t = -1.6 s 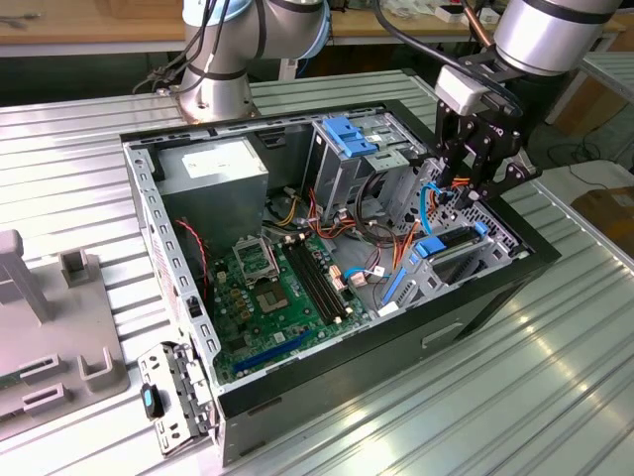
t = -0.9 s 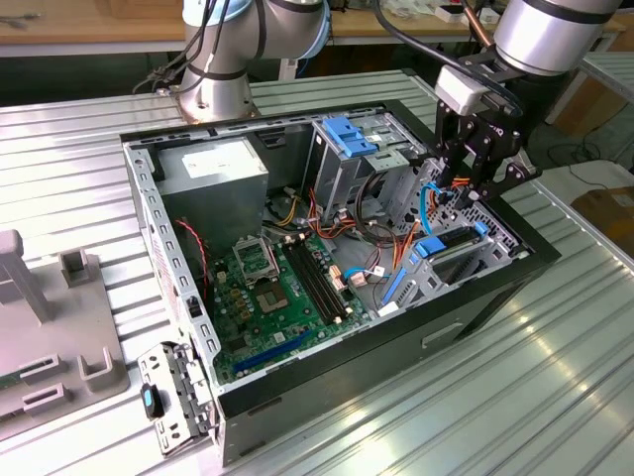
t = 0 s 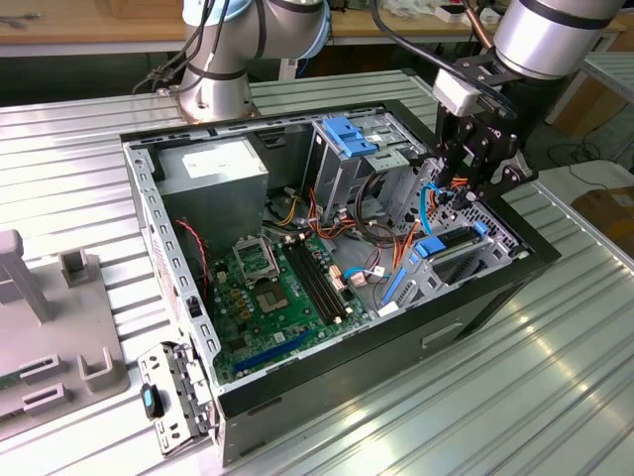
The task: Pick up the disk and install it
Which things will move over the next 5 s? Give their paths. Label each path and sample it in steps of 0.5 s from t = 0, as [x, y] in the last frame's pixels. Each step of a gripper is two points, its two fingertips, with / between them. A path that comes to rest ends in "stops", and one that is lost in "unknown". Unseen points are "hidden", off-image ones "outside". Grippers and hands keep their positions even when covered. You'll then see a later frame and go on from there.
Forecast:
gripper: [445, 185]/[461, 204] [444, 187]/[459, 207] [446, 191]/[457, 204] [450, 196]/[453, 199] [451, 198]/[454, 201] [455, 204]/[458, 208] [456, 208]/[459, 211] [459, 210]/[462, 213] stops

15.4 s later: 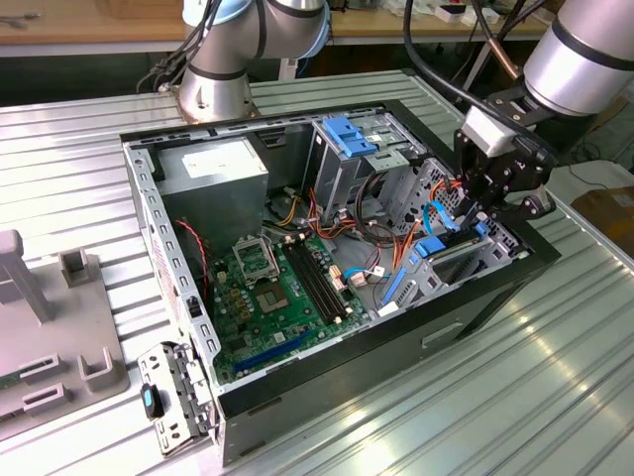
gripper: [463, 211]/[471, 219] [462, 205]/[470, 214] [456, 195]/[463, 203] [450, 183]/[456, 192] [446, 173]/[452, 182] [447, 168]/[452, 177] [453, 166]/[459, 174] [454, 165]/[461, 173] [455, 166]/[461, 174] stops

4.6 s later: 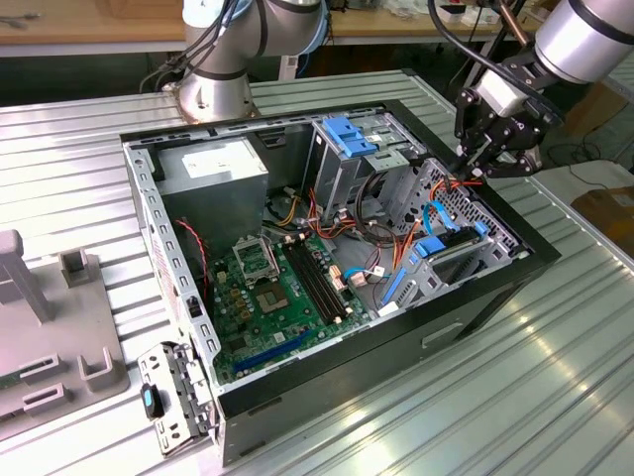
gripper: [458, 168]/[464, 176] [461, 167]/[467, 175] [469, 165]/[475, 173] [476, 161]/[482, 169] [478, 161]/[485, 168] [477, 161]/[485, 169] [474, 162]/[482, 169] [474, 163]/[482, 170] [476, 162]/[484, 169] [479, 162]/[487, 169] [483, 165]/[491, 171]

